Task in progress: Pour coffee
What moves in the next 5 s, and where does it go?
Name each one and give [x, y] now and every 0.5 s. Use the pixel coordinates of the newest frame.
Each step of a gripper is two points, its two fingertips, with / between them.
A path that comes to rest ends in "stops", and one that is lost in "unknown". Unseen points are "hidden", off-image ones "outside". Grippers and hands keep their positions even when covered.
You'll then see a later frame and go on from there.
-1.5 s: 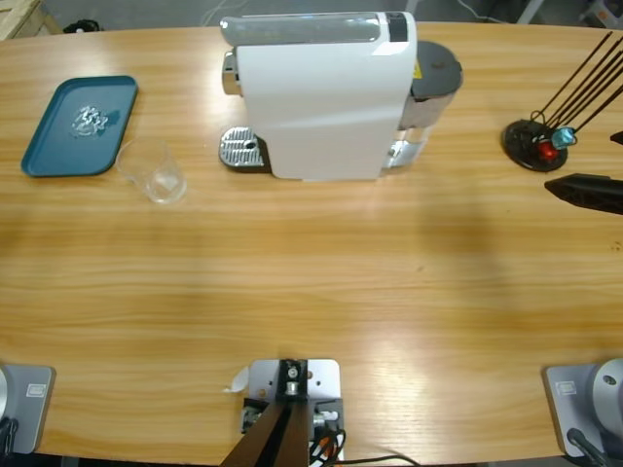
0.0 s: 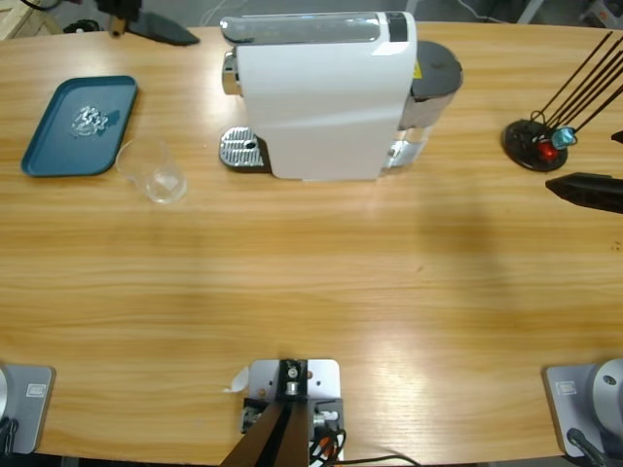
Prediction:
chrome coffee machine lever lid: [300, 29] [300, 29] [300, 29] [300, 29] [312, 23] [353, 12] [368, 12] stops
robot's left gripper: [178, 23]/outside [207, 16]/outside [215, 8]/[218, 5] [211, 10]/[211, 10] outside outside outside [68, 92]/[109, 150] [48, 106]/[91, 154] [38, 101]/[82, 147] [39, 104]/[83, 149]
robot's right gripper: [580, 189]/outside [580, 189]/outside [580, 189]/outside [580, 189]/outside [580, 189]/outside [590, 182]/outside [577, 187]/outside [574, 141]/outside [579, 135]/[621, 134] [565, 143]/[597, 143] [567, 142]/[590, 141]

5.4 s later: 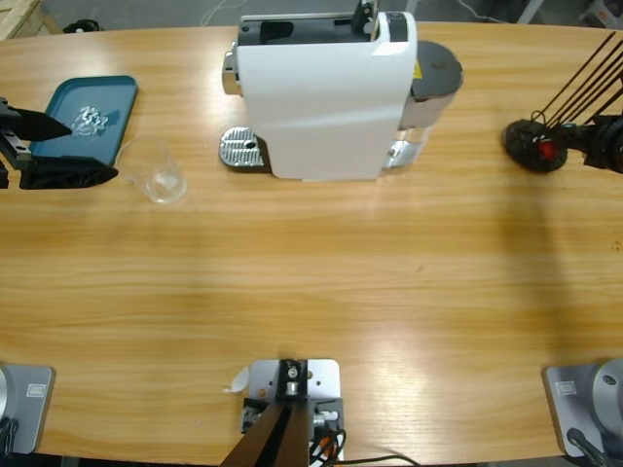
robot's left gripper: [41, 122]/[84, 168] [46, 128]/[89, 171] [47, 128]/[90, 171] [47, 128]/[90, 170] [47, 128]/[91, 171] [47, 129]/[91, 170] [47, 129]/[90, 171] [47, 130]/[90, 171] [41, 129]/[84, 171] [42, 134]/[85, 176] [39, 143]/[82, 186]
robot's right gripper: [570, 141]/[588, 141] [577, 130]/[620, 127] [570, 133]/[610, 131] [565, 135]/[596, 134] [561, 139]/[592, 137] [566, 139]/[598, 137] [565, 144]/[588, 142] [565, 141]/[589, 140] [561, 143]/[584, 143] [567, 143]/[576, 143] [569, 141]/[574, 141]

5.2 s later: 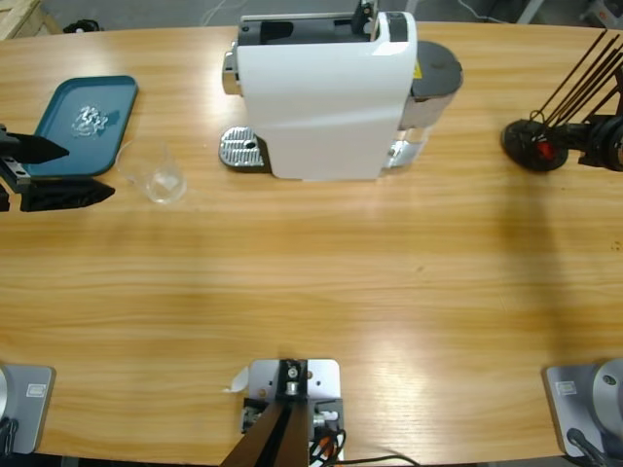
teal coffee capsule: hidden hidden hidden hidden [583, 105] hidden hidden hidden [279, 31] [253, 11] [264, 17]
robot's left gripper: [39, 147]/[81, 189] [37, 150]/[80, 192] [39, 157]/[81, 198] [40, 161]/[82, 202] [40, 161]/[82, 202] [39, 161]/[81, 202] [40, 164]/[82, 205] [17, 155]/[57, 200] [9, 145]/[46, 202] stops
robot's right gripper: [570, 141]/[576, 141] [571, 140]/[576, 140] [572, 136]/[578, 136] [581, 124]/[587, 124] [609, 95]/[615, 95] outside outside [507, 23]/[508, 14] [276, 18]/[279, 10] [270, 2]/outside [282, 19]/[286, 13]

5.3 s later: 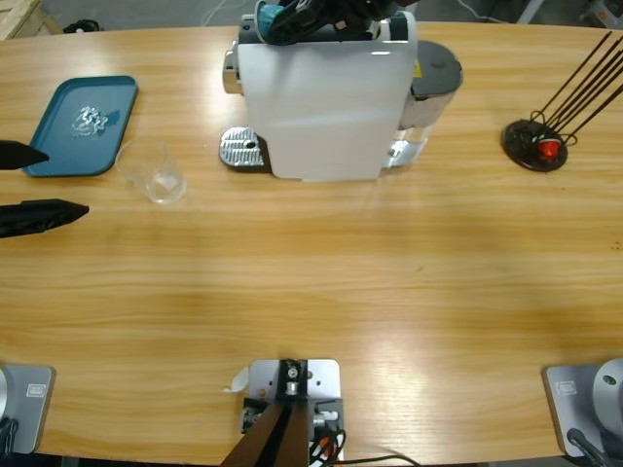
teal coffee capsule: [272, 21] [264, 22] [257, 23] [256, 24] [256, 24] [261, 24] [268, 24] [274, 23] hidden hidden hidden
robot's left gripper: [11, 151]/[47, 209] [4, 165]/[39, 223] [4, 161]/[40, 220] [4, 160]/[40, 218] [6, 164]/[42, 222] [6, 164]/[42, 222] [8, 168]/[43, 226] [12, 169]/[46, 227] stops
robot's right gripper: [285, 20]/[290, 13] [272, 25]/[281, 10] [268, 24]/outside outside outside [254, 21]/outside [260, 18]/outside [268, 13]/outside outside [270, 18]/outside [262, 15]/outside

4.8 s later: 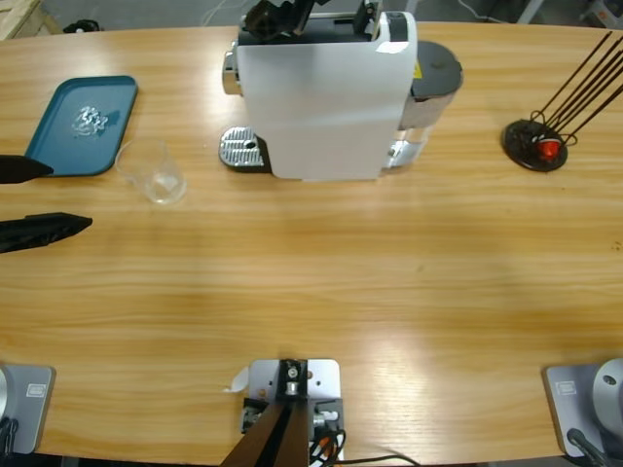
teal coffee capsule: hidden [280, 25] hidden hidden hidden hidden hidden [266, 1] [269, 12] [270, 22] [268, 24]
robot's left gripper: [15, 167]/[50, 225] [16, 168]/[51, 225] [16, 168]/[51, 226] [16, 168]/[51, 225] [17, 170]/[51, 227] [17, 168]/[52, 224] [18, 168]/[53, 224] [21, 174]/[55, 230] [25, 184]/[59, 239] stops
robot's right gripper: [262, 15]/outside [262, 14]/outside [277, 20]/outside [278, 14]/[281, 6] outside outside outside outside outside outside outside/[277, 3]

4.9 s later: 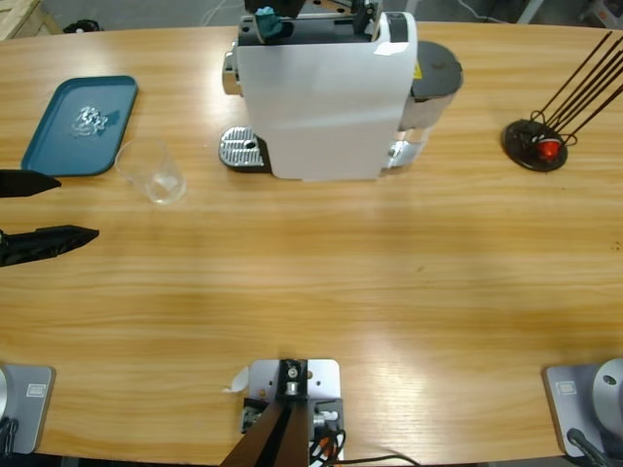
chrome coffee machine lever lid: [372, 12] [372, 12] [372, 12] [372, 12] [372, 12] [360, 12] [340, 14] [301, 23] [300, 29] stops
robot's left gripper: [26, 182]/[59, 237] [25, 181]/[59, 237] [19, 179]/[52, 235] [6, 167]/[40, 225] [6, 170]/[40, 229] [6, 172]/[39, 231] [6, 175]/[39, 234] [6, 175]/[39, 234] [6, 170]/[42, 234] [30, 139]/[79, 182] [112, 153]/[139, 176]
robot's right gripper: outside outside/[323, 24] [77, 82]/[207, 49] [514, 74]/[514, 74] outside outside outside [239, 4]/[239, 4] [189, 26]/[278, 38] [257, 73]/outside [341, 125]/[423, 16]

